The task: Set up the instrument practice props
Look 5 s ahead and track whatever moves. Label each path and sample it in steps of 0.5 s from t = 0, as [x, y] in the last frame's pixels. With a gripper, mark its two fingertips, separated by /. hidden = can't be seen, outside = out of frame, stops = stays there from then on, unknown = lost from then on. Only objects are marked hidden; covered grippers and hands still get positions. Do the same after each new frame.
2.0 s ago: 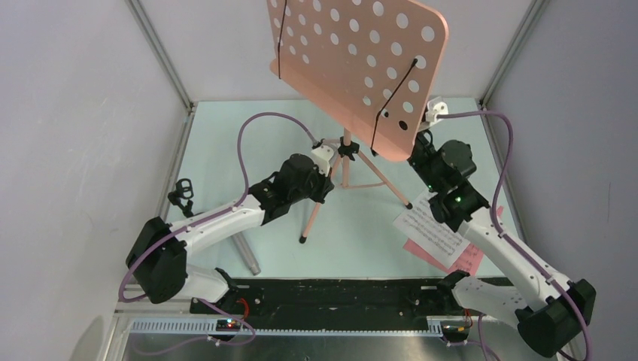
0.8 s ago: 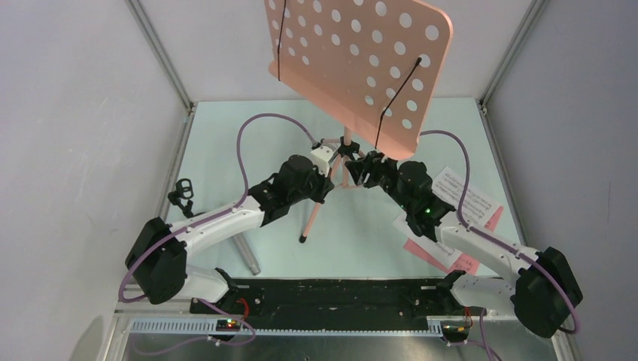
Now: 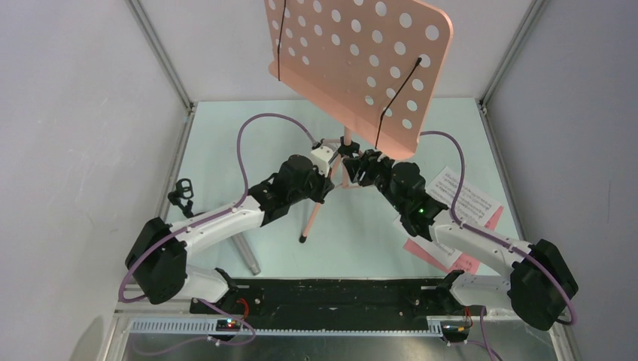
robot's right gripper: [344, 159]/[355, 158] [350, 152]/[352, 152] [351, 153]/[352, 155] [353, 156]/[353, 166] [368, 160]/[374, 161] [359, 164]/[370, 158] [351, 168]/[365, 155] [348, 162]/[361, 149] [343, 159]/[355, 147] [347, 153]/[355, 145] [349, 150]/[353, 147]

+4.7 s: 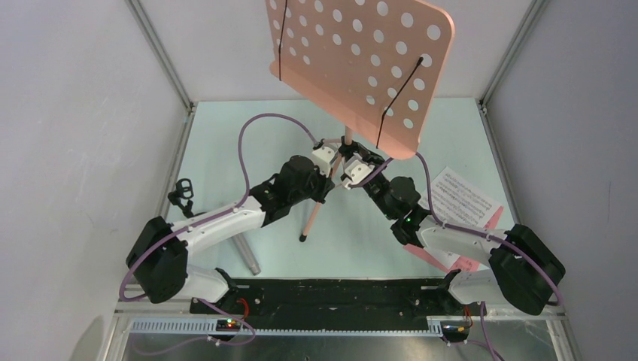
robot's right gripper: [347, 153]/[357, 143] [351, 149]/[351, 149] [354, 151]/[355, 151] [356, 152]/[356, 152] [354, 160]/[365, 166] [365, 168]/[379, 160] [353, 164]/[364, 150] [347, 156]/[351, 151] [352, 151]/[352, 151] [358, 150]/[358, 150] [359, 153]/[362, 157]

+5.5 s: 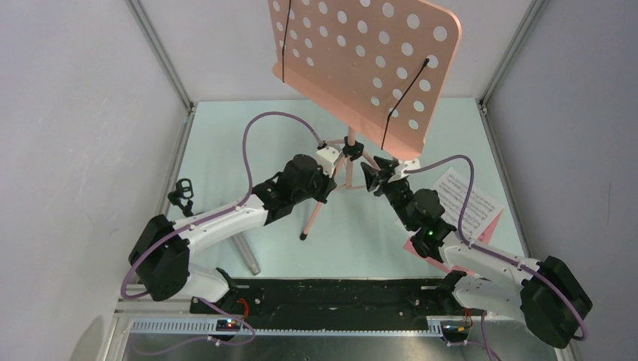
robot's right gripper: [362, 162]/[374, 157] [354, 162]/[366, 149] [350, 155]/[355, 149] [354, 151]/[354, 151] [361, 152]/[361, 152] [369, 150]/[377, 153] [377, 162]/[387, 158] [360, 161]/[370, 151] [350, 158]/[354, 152] [350, 155]/[353, 152] [355, 152]/[366, 139]

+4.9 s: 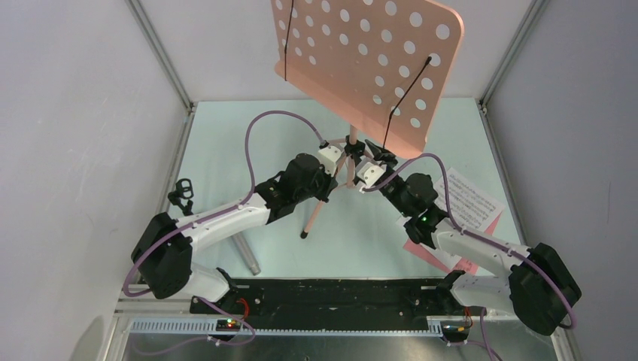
robot's right gripper: [355, 152]/[366, 140] [355, 157]/[366, 142] [357, 167]/[367, 152] [356, 160]/[362, 151] [351, 160]/[361, 147] [354, 153]/[355, 151] [356, 152]/[356, 152] [359, 153]/[359, 153] [353, 149]/[353, 152] [370, 151]/[376, 153] [358, 159]/[368, 150]

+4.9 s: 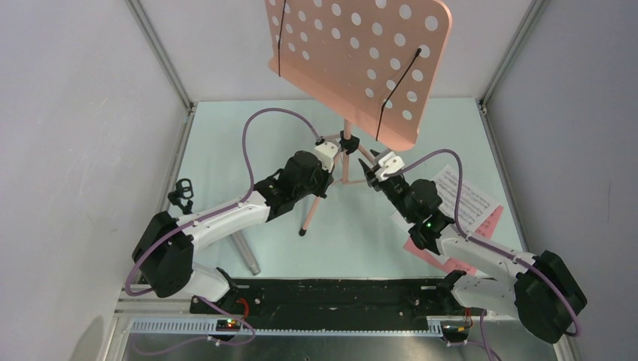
pink music stand: [356, 82] [356, 82] [356, 82] [356, 82] [353, 80] [354, 81] [353, 81] [353, 81] [353, 81] [351, 75] [344, 63]
robot's left gripper: [330, 178]/[330, 178] [330, 178]/[330, 178] [330, 178]/[330, 178] [330, 178]/[330, 178] [328, 177]/[328, 177] [328, 177]/[329, 177] [327, 177]/[328, 178] [311, 179]/[327, 188] [324, 184]/[326, 186] [323, 180]/[326, 182] [325, 168]/[328, 169]
robot's right gripper: [359, 158]/[369, 151] [350, 158]/[360, 147] [345, 156]/[352, 145] [347, 154]/[351, 147] [346, 150]/[349, 146] [360, 142]/[360, 142] [357, 146]/[364, 143] [363, 167]/[378, 158] [376, 186]/[381, 186] [385, 186]/[387, 187] [382, 158]/[382, 158]

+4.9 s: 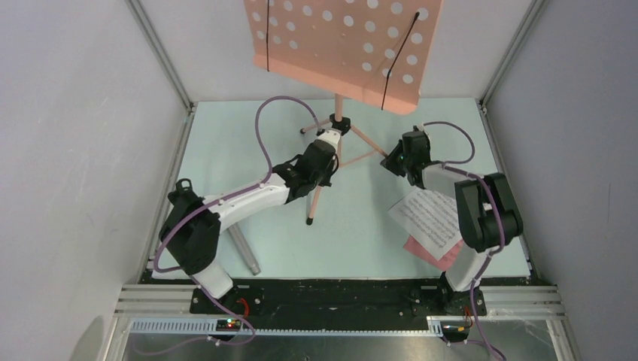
pink music stand: [344, 64] [346, 54] stops
robot's left gripper: [324, 170]/[327, 171] [336, 155]/[339, 156] [337, 151]/[354, 154] [318, 154]/[341, 159] [324, 168]/[345, 175] [334, 175]/[353, 186] [346, 178]/[363, 191] [364, 183]/[379, 195] [396, 199]/[408, 207] [403, 215]/[410, 219] [404, 217]/[409, 220]
robot's right gripper: [383, 162]/[384, 163] [377, 140]/[377, 140] [385, 142]/[388, 145] [411, 169]/[417, 174] [443, 203]/[458, 218] [437, 215]/[452, 229] [422, 214]/[432, 221] [414, 207]/[427, 218] [443, 212]/[457, 232] [447, 231]/[458, 250] [439, 227]/[448, 244]

